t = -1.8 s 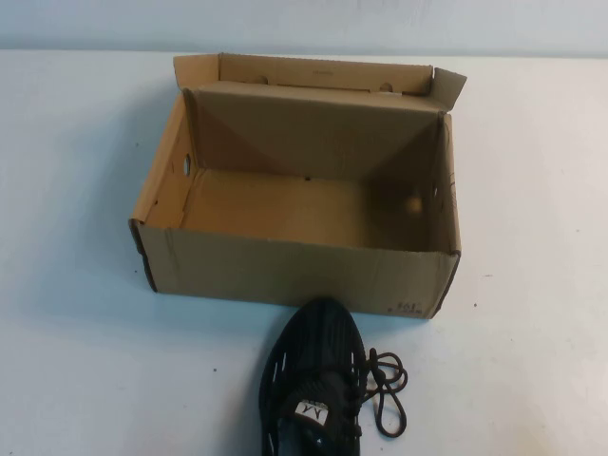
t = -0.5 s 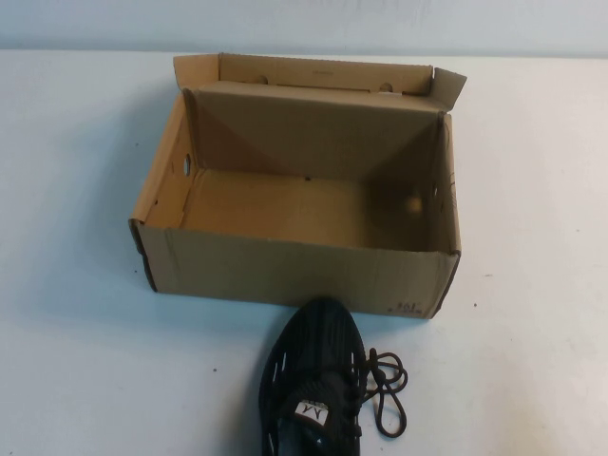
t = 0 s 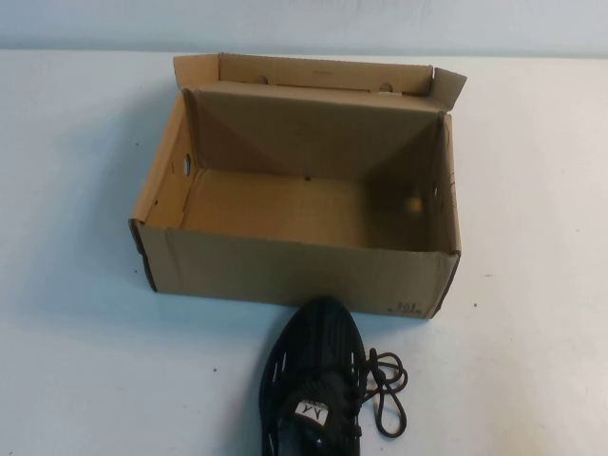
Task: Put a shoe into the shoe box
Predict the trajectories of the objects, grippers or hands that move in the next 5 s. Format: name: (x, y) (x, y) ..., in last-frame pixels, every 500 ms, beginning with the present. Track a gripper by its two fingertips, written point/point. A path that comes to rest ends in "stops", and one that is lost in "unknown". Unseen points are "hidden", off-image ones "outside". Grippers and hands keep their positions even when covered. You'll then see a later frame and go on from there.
robot's left gripper: outside outside outside outside outside outside (14, 314)/(14, 314) (24, 299)/(24, 299) stops
robot's right gripper: outside outside outside outside outside outside outside (515, 320)/(515, 320) (364, 454)/(385, 420) (321, 429)/(351, 388) (304, 435)/(325, 395)

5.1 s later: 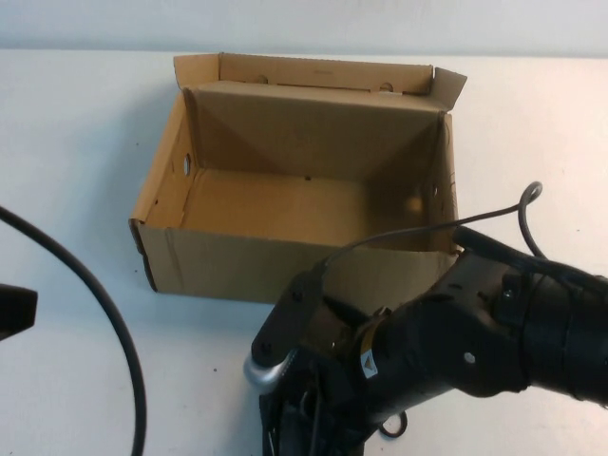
black sneaker: (312, 410) (228, 416) (140, 367) (120, 303) (111, 276) (108, 275) (109, 273) (109, 281) (103, 304) (123, 241) (154, 262)
robot's left gripper: (25, 310)/(25, 310) (2, 332)/(24, 346) outside/(9, 316) outside/(34, 346) outside/(64, 310) (38, 220)/(98, 298) (61, 261)/(73, 276) (61, 268)/(65, 273) (60, 281)/(63, 285) (61, 228)/(64, 233) (63, 245)/(65, 252)
robot's right gripper: (308, 426)/(319, 404) (243, 385)/(245, 383) (191, 283)/(195, 281) (181, 200)/(184, 199) (154, 173)/(158, 173) (145, 175)/(148, 175) (134, 179)/(137, 179) (136, 185)/(140, 184) (85, 200)/(137, 169) (179, 132)/(212, 71) (236, 138)/(246, 57)

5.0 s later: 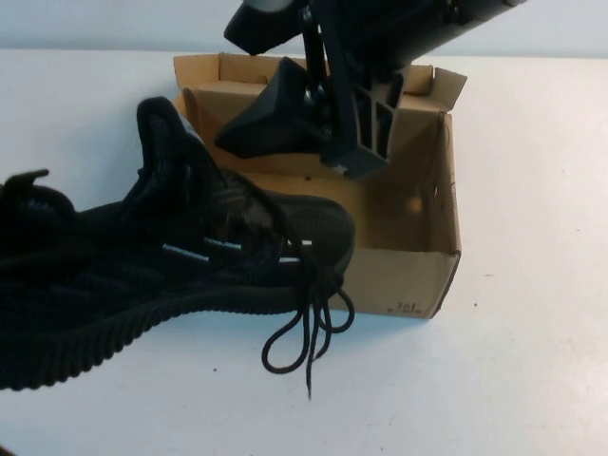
black sneaker: (154, 262) (156, 263) (164, 263) (172, 265) (170, 273) (161, 289) (161, 296) (245, 215) (283, 160) (301, 140) (300, 163)
robot's left gripper: (63, 245)/(65, 252) (64, 248)/(66, 255) (75, 248)/(77, 255) (81, 247)/(83, 254) (85, 245)/(87, 252) (85, 252)/(87, 259) (86, 240)/(91, 264) (31, 116)/(94, 237) outside/(5, 241) outside outside
robot's right gripper: (236, 138)/(246, 57) (299, 215)/(298, 148) (311, 235)/(300, 149) (303, 258)/(293, 143) (270, 251)/(262, 158) (241, 269)/(233, 212) (240, 250)/(239, 244) (285, 181)/(286, 176) (310, 100)/(311, 96) (314, 104)/(315, 101) (305, 140)/(306, 137)

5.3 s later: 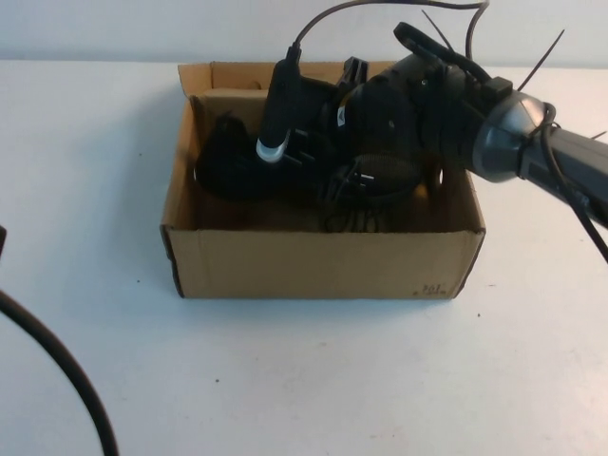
black sneaker: (308, 167) (308, 184) (310, 187) (312, 190) (312, 190) (321, 211) (321, 216) (321, 206) stops
brown cardboard shoe box: (321, 184) (328, 180) (328, 180) (328, 180) (328, 180) (328, 199) stops
robot's left gripper: outside outside outside (87, 193)/(87, 193) (265, 181)/(265, 181) (285, 208)/(285, 208) (267, 239)/(267, 239) (265, 246)/(265, 246) (265, 245)/(265, 245) (270, 188)/(270, 188) (179, 106)/(179, 106)
robot's right gripper: (314, 141)/(315, 138) (312, 152)/(315, 144) (306, 149)/(318, 125) (320, 119)/(322, 118) (348, 201)/(348, 201) (316, 262)/(316, 262) (304, 245)/(304, 245) (302, 223)/(302, 223) (306, 218)/(306, 218) (299, 211)/(299, 211) (305, 68)/(305, 68)

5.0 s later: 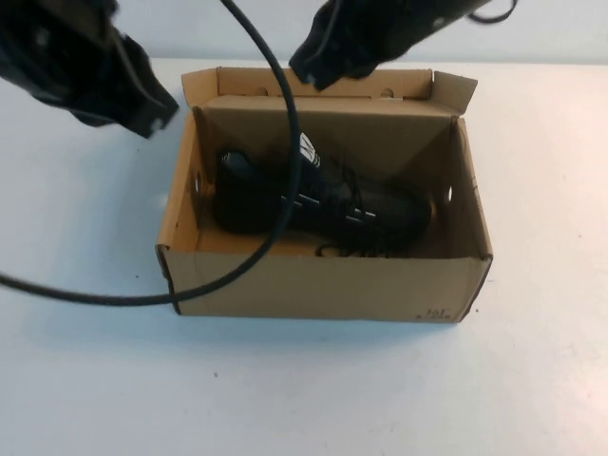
robot's left gripper: (179, 106)/(179, 106) outside outside outside outside outside outside outside (12, 414)/(13, 414) (27, 449)/(27, 449) (27, 449)/(27, 449)
robot's right gripper: (305, 68)/(305, 68) (398, 23)/(398, 23) (530, 134)/(530, 134) outside outside stops

